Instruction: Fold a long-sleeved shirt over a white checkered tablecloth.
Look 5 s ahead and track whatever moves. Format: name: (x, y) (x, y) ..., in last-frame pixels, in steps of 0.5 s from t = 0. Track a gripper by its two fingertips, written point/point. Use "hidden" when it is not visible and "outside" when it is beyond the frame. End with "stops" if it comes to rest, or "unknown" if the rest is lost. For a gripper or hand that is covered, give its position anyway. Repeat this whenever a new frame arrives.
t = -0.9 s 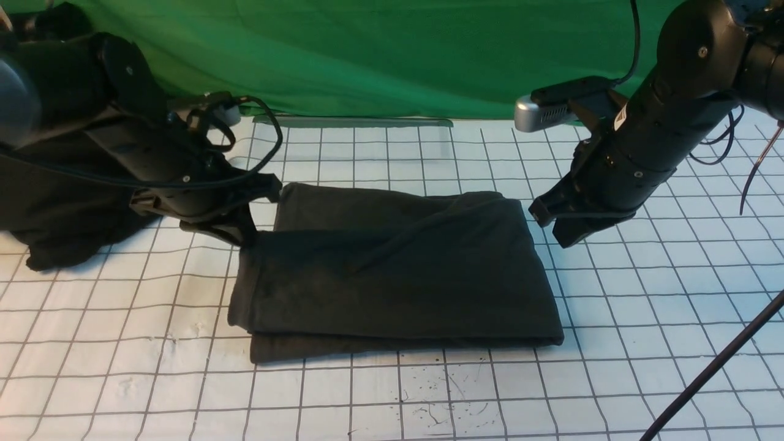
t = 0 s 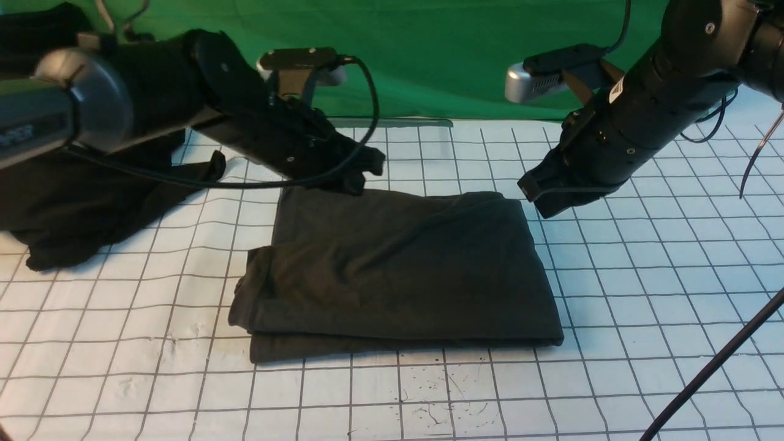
robot's left gripper: (353, 183)/(364, 185) (358, 224)/(394, 234) (370, 233)/(370, 233) (351, 215)/(352, 215) (320, 166)/(350, 170) (308, 295)/(308, 295) (284, 305)/(284, 305) (255, 221)/(255, 221) (244, 191)/(244, 191) (168, 261)/(168, 261) (85, 264)/(85, 264)
robot's right gripper: (543, 207)/(543, 207) (545, 213)/(545, 213) (544, 213)/(545, 213) (544, 214)/(545, 213) (540, 191)/(541, 191) (484, 228)/(485, 228) (476, 217)/(477, 217) (672, 41)/(672, 41) outside outside outside

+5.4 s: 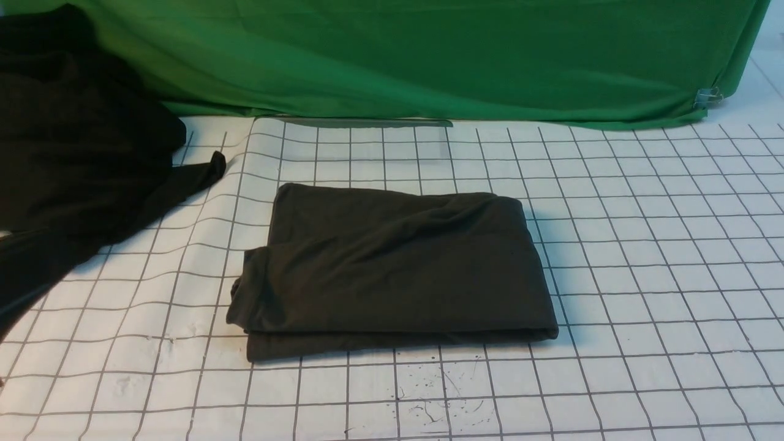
robot's left gripper: (49, 244)/(50, 244) outside/(0, 219) outside (21, 408)/(22, 408) stops

